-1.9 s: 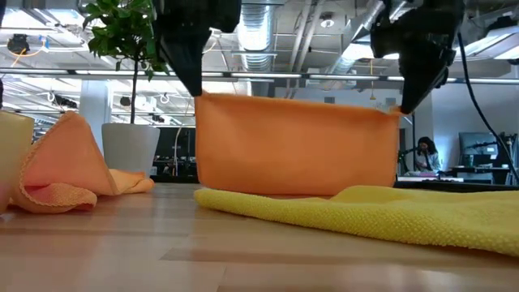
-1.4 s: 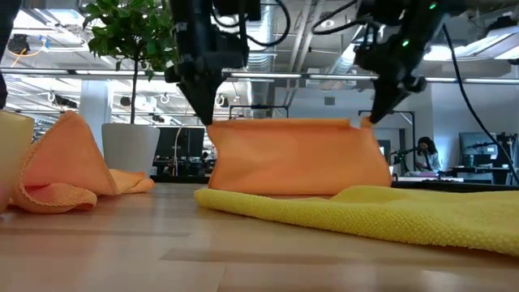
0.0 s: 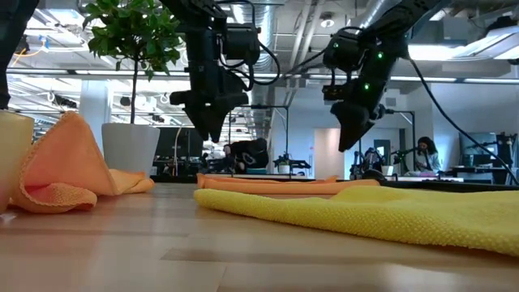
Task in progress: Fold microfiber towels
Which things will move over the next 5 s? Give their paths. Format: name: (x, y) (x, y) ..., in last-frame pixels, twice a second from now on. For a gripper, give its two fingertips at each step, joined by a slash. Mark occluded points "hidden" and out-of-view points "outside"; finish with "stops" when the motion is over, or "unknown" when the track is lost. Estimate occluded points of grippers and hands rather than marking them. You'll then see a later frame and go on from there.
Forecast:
orange microfiber towel: (288, 187) (288, 187) (288, 187) (283, 183) (269, 175) (255, 169) (246, 165) (238, 165) (237, 165) (236, 171) (237, 182)
robot's left gripper: (207, 140)/(216, 142) (212, 141)/(219, 141) (212, 140)/(219, 140) (201, 119)/(209, 118) (200, 105)/(208, 102) (198, 104)/(207, 101) (198, 99)/(207, 95) (197, 82)/(206, 77) (197, 83)/(207, 77) (197, 83)/(206, 78) (187, 88)/(194, 83)
robot's right gripper: (340, 152)/(346, 149) (365, 168)/(351, 166) (368, 194)/(358, 189) (338, 165)/(338, 164) (284, 138)/(284, 137) (260, 132)/(260, 132) (247, 116)/(247, 116) (231, 121)/(230, 121) (231, 123)/(230, 121) (228, 123)/(224, 113) (265, 82)/(264, 79)

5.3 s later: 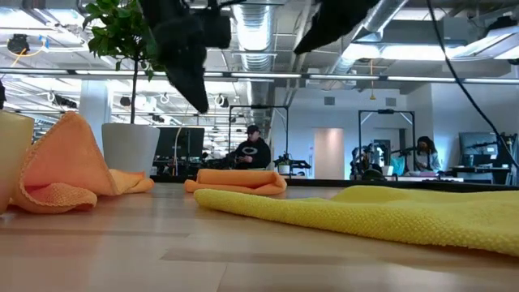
orange microfiber towel: (237, 182) (237, 182) (237, 182) (238, 184) (201, 169) (125, 135) (50, 122) (21, 126) (17, 129) stops
crumpled orange towel: (69, 172) (69, 172) (69, 172) (69, 172) (69, 172) (69, 172) (64, 176) (60, 178) stops
robot's left gripper: (206, 112)/(206, 108) (226, 168)/(224, 173) (227, 184)/(223, 191) (220, 195)/(217, 200) (190, 177)/(190, 177) (109, 97)/(109, 97) outside outside stops
robot's right gripper: (298, 49)/(295, 52) (306, 26)/(302, 33) (305, 30)/(302, 36) (305, 30)/(302, 37) (305, 36)/(303, 41) (306, 43)/(305, 48) (306, 48)/(308, 53) (307, 53)/(309, 57) (308, 41)/(305, 51) outside/(313, 18) outside/(314, 17)

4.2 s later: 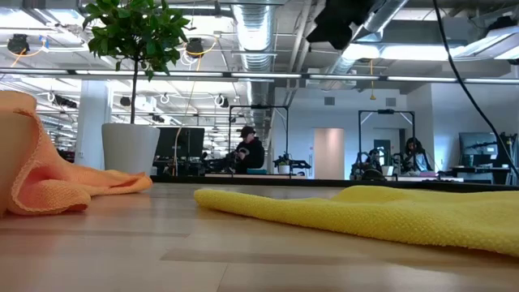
yellow microfiber towel: (393, 214) (393, 214) (393, 214) (393, 214) (393, 214) (393, 214) (394, 214) (395, 207) (397, 201) stops
robot's left gripper: outside outside outside outside outside outside outside outside (112, 33)/(119, 13) (185, 104)/(198, 97) (232, 162)/(245, 157)
robot's right gripper: (316, 23)/(307, 40) outside/(314, 17) outside/(314, 17) outside/(315, 15) (378, 13)/(347, 48) (373, 130)/(338, 152) (379, 185)/(344, 201) (326, 197)/(314, 199) (308, 138)/(302, 143) (326, 33)/(318, 44) (341, 0)/(334, 15)

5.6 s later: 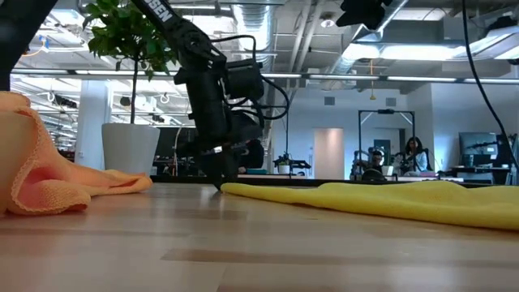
yellow microfiber towel: (397, 201) (389, 200) (376, 197) (353, 188) (334, 180) (315, 172) (284, 156) (254, 140) (242, 134) (261, 121) (289, 118)
robot's left gripper: (224, 190)/(234, 189) (231, 189)/(231, 189) (235, 137)/(235, 137) (239, 113)/(239, 113) (238, 100)/(238, 100) (237, 82)/(237, 82) (241, 56)/(241, 56) (241, 32)/(241, 32) (240, 31)/(240, 31) (229, 37)/(229, 37) (224, 40)/(224, 40)
robot's right gripper: (342, 8)/(337, 24) (342, 18)/(339, 33) (330, 66)/(326, 77) (276, 100)/(269, 113) (277, 122)/(268, 137) (311, 122)/(297, 141) (313, 118)/(294, 137) (311, 118)/(292, 136) (294, 125)/(285, 134) (319, 111)/(319, 111) (342, 62)/(341, 62)

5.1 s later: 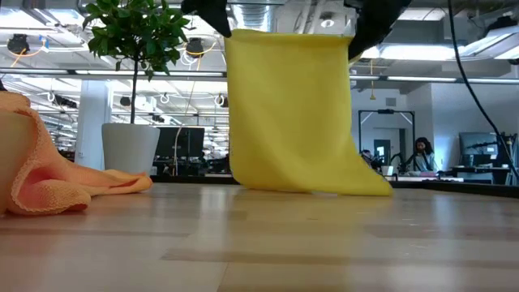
yellow microfiber towel: (294, 118) (287, 121) (295, 116) (306, 133) (314, 148) (316, 158) (315, 165) (312, 165) (315, 178) (318, 187) (318, 187)
robot's left gripper: (228, 37)/(228, 37) (235, 51)/(235, 51) (240, 50)/(240, 50) (214, 81)/(214, 81) (197, 103)/(197, 103) (217, 122)/(217, 122) (229, 132)/(229, 132) (234, 131)/(234, 131) (237, 129)/(238, 129) (233, 133)/(239, 129) (246, 136)/(245, 137)
robot's right gripper: (344, 61)/(344, 61) (330, 68)/(330, 68) (355, 76)/(355, 76) (379, 85)/(379, 86) (434, 126)/(434, 126) (399, 142)/(398, 142) (383, 161)/(383, 161) (372, 162)/(372, 162) (376, 164)/(376, 163) (379, 149)/(376, 152) (395, 158)/(384, 162)

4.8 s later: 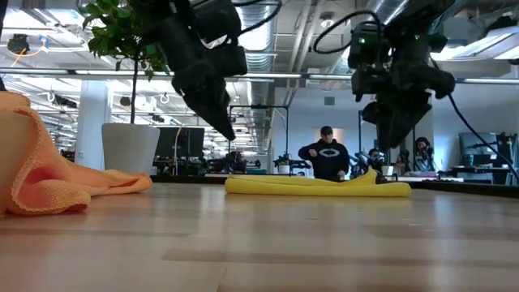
yellow microfiber towel: (318, 187) (318, 187) (317, 187) (312, 185) (299, 179) (278, 176) (260, 174) (247, 174) (245, 177) stops
robot's left gripper: (233, 138)/(231, 137) (247, 155)/(246, 156) (247, 159)/(247, 161) (244, 159)/(246, 161) (239, 143)/(243, 142) (227, 129)/(231, 127) (219, 115)/(223, 114) (212, 111)/(216, 109) (210, 112)/(213, 111) (205, 122)/(206, 120) (218, 161)/(213, 165)
robot's right gripper: (391, 147)/(380, 152) (402, 175)/(389, 177) (404, 194)/(391, 192) (398, 188)/(397, 188) (335, 146)/(335, 146) (292, 145)/(292, 145) (248, 142)/(247, 142) (236, 143)/(235, 141) (226, 133)/(223, 128) (236, 113)/(234, 109) (275, 69)/(270, 72)

